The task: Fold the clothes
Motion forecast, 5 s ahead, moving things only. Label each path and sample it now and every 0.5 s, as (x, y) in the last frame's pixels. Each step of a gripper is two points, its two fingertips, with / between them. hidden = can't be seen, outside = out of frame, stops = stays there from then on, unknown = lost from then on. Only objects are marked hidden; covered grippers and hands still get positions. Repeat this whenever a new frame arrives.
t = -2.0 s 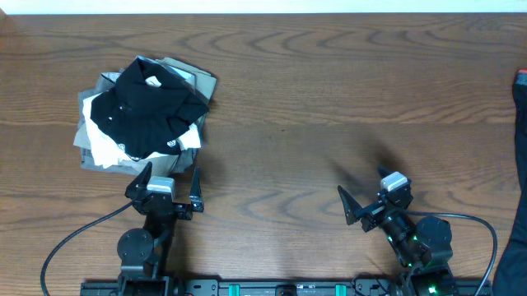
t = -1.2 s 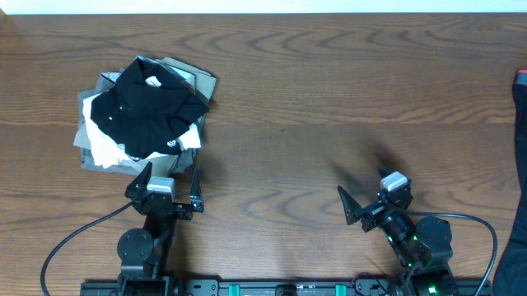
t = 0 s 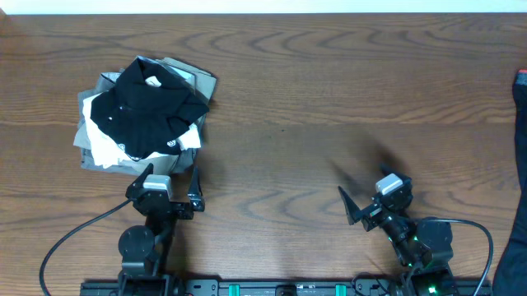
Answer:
dark leggings with red-trimmed waistband: (520, 210) (520, 210) (520, 210) (520, 210) (520, 210) (520, 210) (514, 202) (482, 163) (411, 127) (372, 113) (372, 113)
robot's left gripper: (154, 166)/(197, 169) (157, 158)/(198, 157) (171, 122)/(210, 118) (174, 129)/(213, 126) (175, 136)/(213, 132) (175, 137)/(213, 132) (175, 137)/(213, 133) (175, 138)/(214, 133) (171, 138)/(210, 133) (169, 138)/(208, 132) (169, 132)/(208, 126)
robot's right gripper: (339, 187)/(376, 166) (341, 175)/(378, 155) (330, 128)/(365, 120) (379, 89)/(413, 98) (506, 81)/outside outside outside (446, 82)/(446, 82) (287, 112)/(287, 112) (292, 115)/(311, 107) (407, 102)/(432, 115)

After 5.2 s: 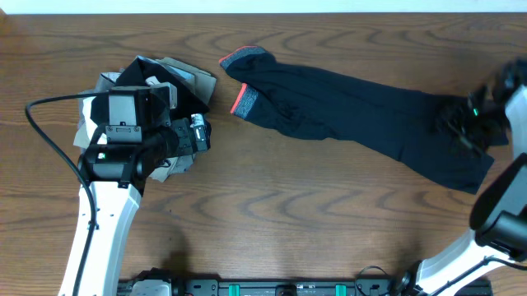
dark leggings with red-trimmed waistband: (372, 113) (372, 113) (369, 112) (358, 108) (369, 112) (386, 120) (387, 120) (389, 122) (385, 120) (362, 113) (361, 118)
robot's left gripper: (170, 132)/(209, 127) (170, 129)/(209, 124) (170, 129)/(209, 124) (170, 129)/(209, 123) (183, 128)/(222, 125) (232, 88)/(267, 94) (255, 94)/(283, 98) (262, 85)/(284, 89) (275, 84)/(276, 84) (245, 61)/(246, 61) (227, 80)/(228, 80)
robot's right gripper: (430, 135)/(450, 153) (462, 169)/(476, 190) (464, 164)/(464, 164) outside outside outside outside outside outside outside outside

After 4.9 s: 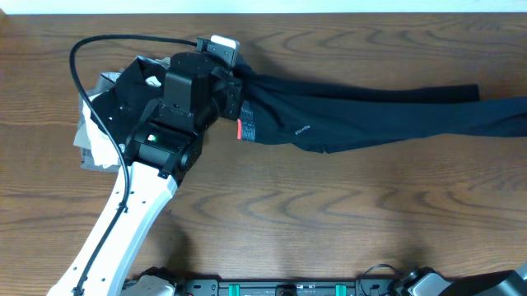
dark leggings with red-trimmed waistband: (356, 113) (380, 134) (368, 143) (367, 143) (367, 142) (366, 142) (366, 142) (368, 140) (371, 136) (365, 132) (356, 121)
robot's left gripper: (229, 73)/(229, 73) (216, 103)/(216, 103) (215, 99)/(216, 99) (216, 92)/(217, 93) (216, 91)/(217, 92) (216, 90)/(218, 91) (216, 90)/(218, 90) (216, 90)/(218, 90) (216, 90)/(218, 90) (216, 89)/(218, 89) (213, 86)/(214, 87)
robot's right gripper: outside outside (498, 164)/(503, 173) (489, 174)/(501, 187) (472, 185)/(484, 196) (475, 193)/(484, 201) (475, 197)/(482, 203) (484, 193)/(484, 193) (503, 162)/(503, 162) (493, 147)/(493, 147) outside

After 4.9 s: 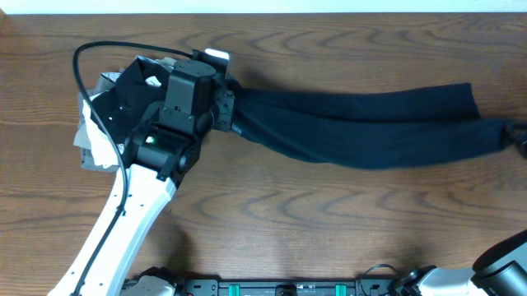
dark leggings with red-trimmed waistband: (360, 125) (351, 120) (359, 135) (366, 147) (365, 155) (362, 157) (363, 157) (365, 156) (369, 148) (339, 152) (342, 156)
robot's left gripper: (216, 88)/(217, 88) (201, 88)/(202, 88) (218, 141)/(219, 141) (236, 178)/(238, 179) (230, 192)/(250, 194) (251, 200)/(275, 204) (250, 207)/(273, 208) (276, 212)/(277, 211) (237, 167)/(238, 167) (216, 157)/(217, 157) (222, 172)/(241, 173)
robot's right gripper: (516, 119)/(516, 119) outside outside outside outside outside outside outside outside (509, 121)/(509, 121) outside

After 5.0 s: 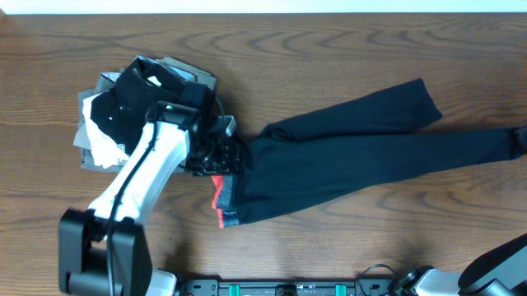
dark leggings with red-trimmed waistband: (342, 156) (342, 158) (343, 157) (348, 155) (345, 138) (311, 131) (322, 143) (330, 153) (324, 155) stops
robot's left gripper: (222, 172)/(241, 173) (216, 197)/(242, 196) (245, 207)/(255, 207) (238, 189)/(239, 189) (175, 141)/(176, 142) (164, 93)/(165, 93) (201, 111)/(203, 111) (220, 109)/(221, 109) (215, 103)/(216, 103) stops
robot's right gripper: outside outside outside outside outside outside outside outside outside (499, 168)/(508, 179) (498, 182)/(506, 192)

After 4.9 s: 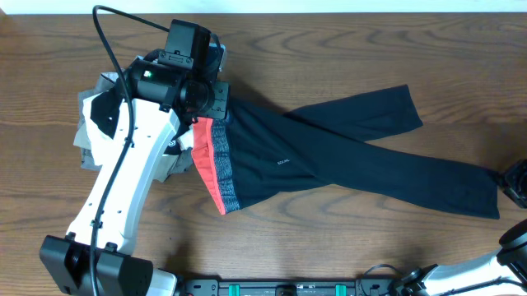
dark leggings with red-trimmed waistband: (321, 155) (321, 155) (321, 154) (323, 148) (327, 151) (329, 153) (330, 153) (331, 153) (333, 152) (338, 137) (312, 114)
robot's left gripper: (215, 100)/(216, 101) (215, 100)/(216, 101) (215, 100)/(216, 101) (215, 100)/(216, 101) (211, 103)/(228, 107) (219, 160)/(238, 164) (227, 170)/(246, 176) (229, 176)/(245, 180) (243, 181)/(245, 181) (193, 140)/(195, 140) (167, 78)/(169, 79)
robot's right gripper: (497, 180)/(506, 191) (492, 192)/(498, 200) (494, 191)/(494, 191) outside outside outside outside outside outside outside outside

